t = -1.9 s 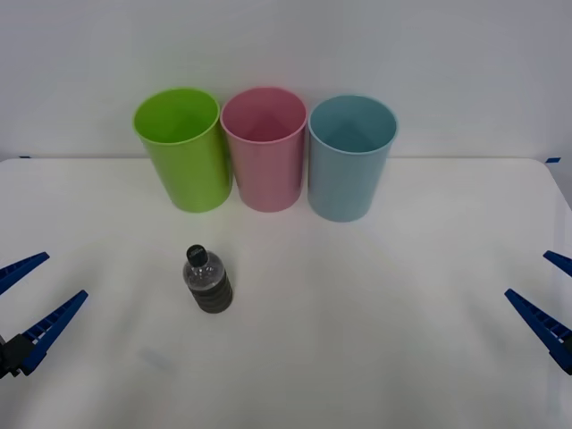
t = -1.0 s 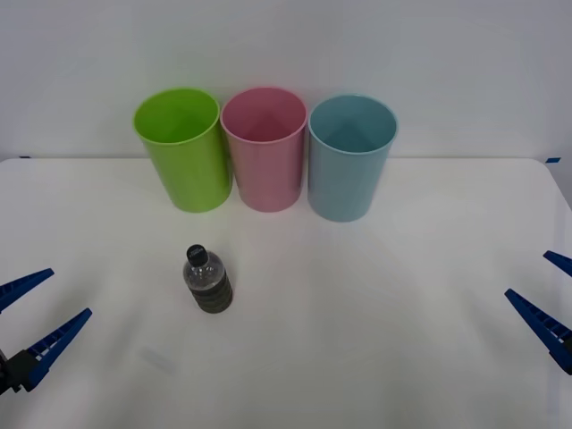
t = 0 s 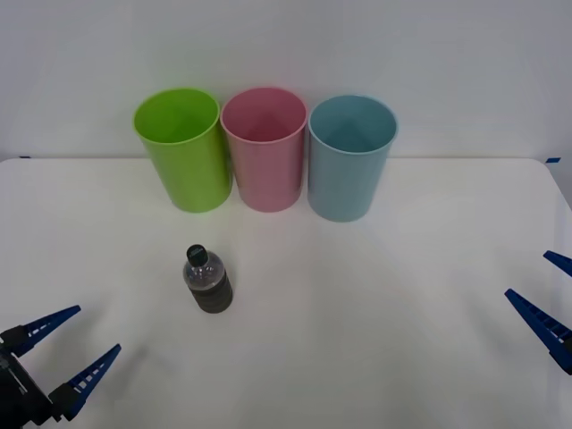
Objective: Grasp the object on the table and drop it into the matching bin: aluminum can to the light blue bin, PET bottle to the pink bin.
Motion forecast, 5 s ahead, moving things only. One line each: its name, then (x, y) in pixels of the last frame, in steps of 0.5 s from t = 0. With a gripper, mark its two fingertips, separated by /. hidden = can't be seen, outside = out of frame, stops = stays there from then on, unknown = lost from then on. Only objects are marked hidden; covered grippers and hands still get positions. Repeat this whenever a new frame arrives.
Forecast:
plastic bottle with black cap: (207, 281) (207, 281) (207, 281) (207, 281) (207, 281) (207, 281) (203, 277) (191, 273) (175, 268) (149, 234) (141, 153)
robot's left gripper: (115, 347)/(78, 311) (151, 332)/(113, 298) (179, 315)/(140, 285) (205, 302)/(166, 274) (223, 291)/(182, 264) (235, 281)/(195, 256) (233, 277)/(202, 256) (218, 268)/(208, 262) (198, 262)/(188, 255) (176, 226)/(164, 220) (168, 143)/(156, 140)

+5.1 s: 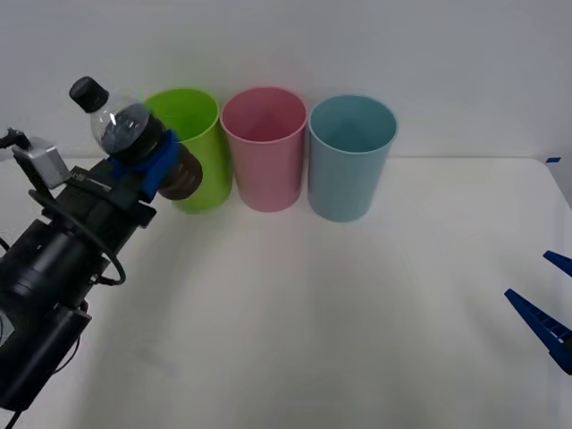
plastic bottle with black cap: (140, 142) (174, 85) (205, 56) (225, 50) (245, 44) (257, 66) (264, 108) (270, 150) (272, 159) stops
robot's left gripper: (170, 132)/(157, 129) (196, 75)/(183, 74) (230, 42)/(218, 41) (261, 35)/(248, 33) (269, 34)/(256, 32) (289, 36)/(245, 30) (280, 48)/(232, 40) (228, 83)/(184, 75) (160, 141)/(122, 124) (116, 214)/(81, 185) (74, 272)/(41, 233)

